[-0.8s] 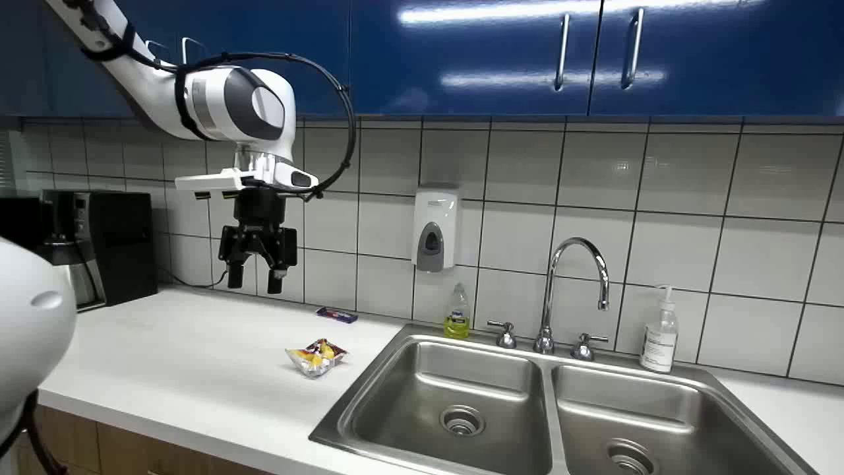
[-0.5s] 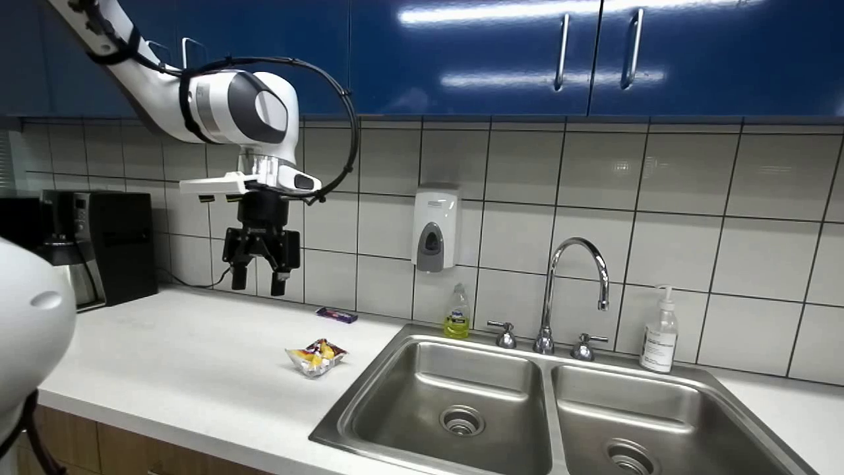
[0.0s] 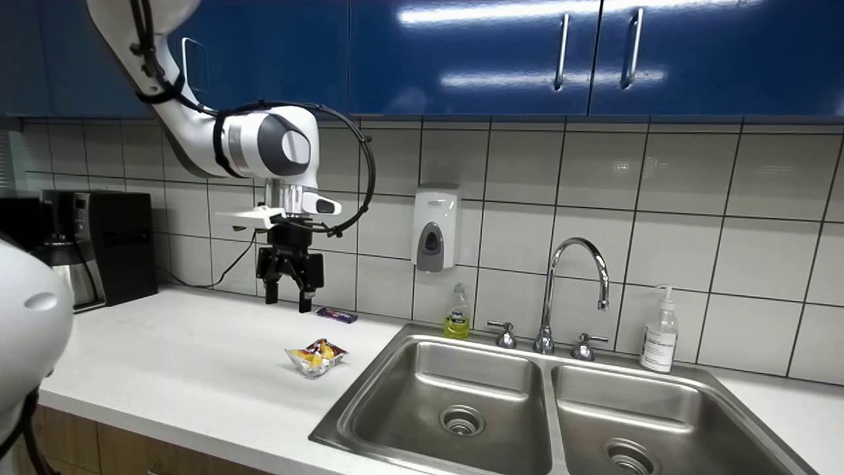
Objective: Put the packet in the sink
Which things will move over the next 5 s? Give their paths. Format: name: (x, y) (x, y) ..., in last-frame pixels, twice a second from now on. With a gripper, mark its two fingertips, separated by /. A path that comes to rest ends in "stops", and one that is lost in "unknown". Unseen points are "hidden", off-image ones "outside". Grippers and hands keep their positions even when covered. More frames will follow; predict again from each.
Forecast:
yellow and silver snack packet: (315, 358) (315, 358) (316, 358) (316, 358) (316, 358) (319, 360) (320, 353) (321, 346) (322, 339) (328, 341) (347, 345)
gripper: (306, 311)/(272, 304) (321, 327)/(292, 321) (328, 338)/(301, 332) (333, 344)/(308, 338) (335, 347)/(311, 341) (330, 351)/(318, 349) (326, 348)/(326, 348) (327, 347)/(327, 347) (327, 330)/(327, 330) (324, 328)/(324, 328) (349, 333)/(348, 333)

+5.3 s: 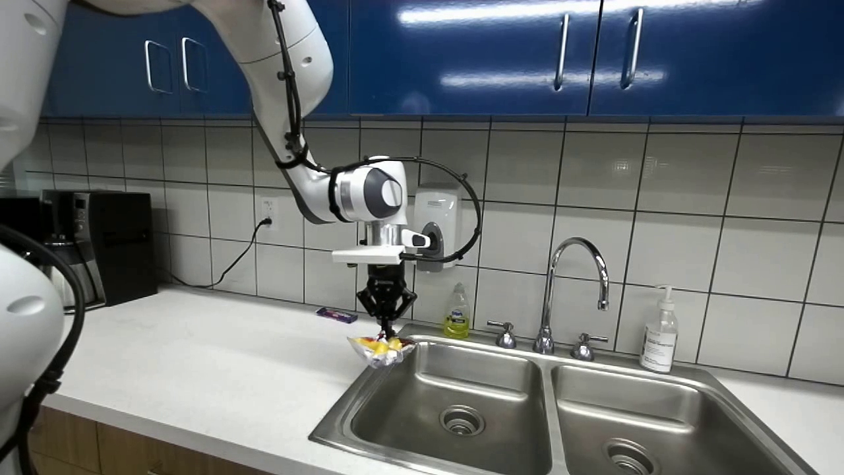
yellow and silver snack packet: (382, 351) (433, 360) (444, 393) (447, 426) (444, 446) stops
gripper: (386, 338)/(386, 338) (439, 348)/(439, 348) (450, 380)/(450, 380) (451, 415)/(450, 415) (448, 436)/(447, 436) (446, 440)/(446, 440) (452, 441)/(440, 439) (463, 416)/(429, 412) (454, 387)/(417, 383) (437, 367)/(399, 362) (411, 355)/(371, 350)

